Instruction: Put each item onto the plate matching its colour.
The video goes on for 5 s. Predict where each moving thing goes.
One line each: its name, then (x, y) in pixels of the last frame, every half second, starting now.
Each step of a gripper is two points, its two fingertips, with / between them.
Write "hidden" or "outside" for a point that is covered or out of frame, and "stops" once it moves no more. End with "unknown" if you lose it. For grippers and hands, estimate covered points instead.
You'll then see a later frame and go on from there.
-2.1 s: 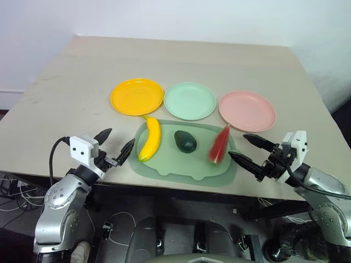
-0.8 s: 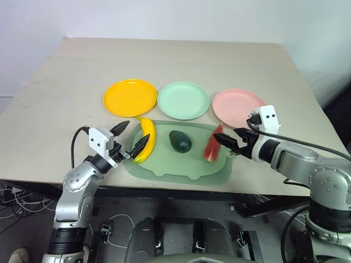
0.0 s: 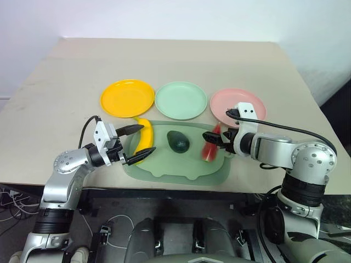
red watermelon slice: (212, 144) (212, 144) (211, 145) (209, 147) (209, 148) (221, 138) (229, 99) (227, 101) (223, 101) stops
left gripper: (144, 126)/(156, 147) (147, 124)/(158, 145) (149, 125)/(160, 146) (151, 126)/(161, 147) (150, 125)/(160, 147) (148, 126)/(159, 148) (146, 124)/(158, 146) (144, 127)/(156, 148) (141, 126)/(154, 147) (139, 123)/(153, 145) (136, 124)/(150, 144)
right gripper: (222, 133)/(202, 135) (220, 139)/(201, 145) (216, 142)/(198, 153) (212, 144)/(196, 155) (211, 145)/(199, 154) (223, 134)/(212, 141) (232, 97)/(220, 103) (233, 96)/(218, 104) (228, 87)/(211, 98) (188, 113)/(172, 129) (183, 121)/(170, 136)

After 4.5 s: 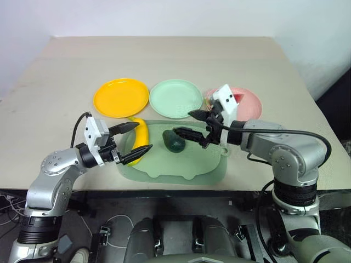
dark green avocado: (174, 141) (173, 139) (172, 138) (173, 123) (176, 100) (171, 103) (171, 103) (171, 104) (173, 104) stops
left gripper: (139, 123)/(153, 145) (136, 124)/(150, 144) (133, 124)/(147, 144) (130, 124)/(145, 143) (127, 125)/(143, 144) (126, 125)/(143, 144) (119, 122)/(138, 137) (114, 118)/(136, 131) (120, 121)/(143, 127) (127, 124)/(150, 125) (132, 130)/(153, 131)
right gripper: (188, 113)/(172, 129) (183, 121)/(170, 136) (177, 128)/(167, 142) (175, 118)/(166, 130) (177, 94)/(169, 105) (180, 88)/(168, 100) (183, 107)/(168, 121) (186, 123)/(169, 140) (188, 121)/(172, 138) (191, 119)/(175, 136) (195, 115)/(178, 129)

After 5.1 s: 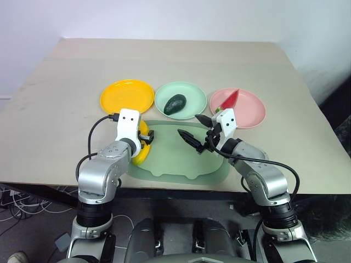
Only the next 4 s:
yellow banana: (142, 140) (143, 138) (149, 123) (123, 100) (116, 95) (119, 96) (123, 98) stops
left gripper: (134, 130)/(152, 131) (138, 131)/(152, 133) (144, 118)/(157, 121) (120, 99)/(134, 100) (114, 93)/(129, 94) (115, 87)/(135, 88) (126, 95)/(150, 101) (132, 120)/(151, 136) (121, 127)/(141, 143)
right gripper: (195, 115)/(178, 129) (192, 122)/(176, 139) (189, 125)/(174, 142) (187, 124)/(172, 141) (186, 122)/(171, 140) (186, 121)/(171, 139) (189, 121)/(174, 139) (194, 123)/(178, 140) (195, 126)/(180, 144)

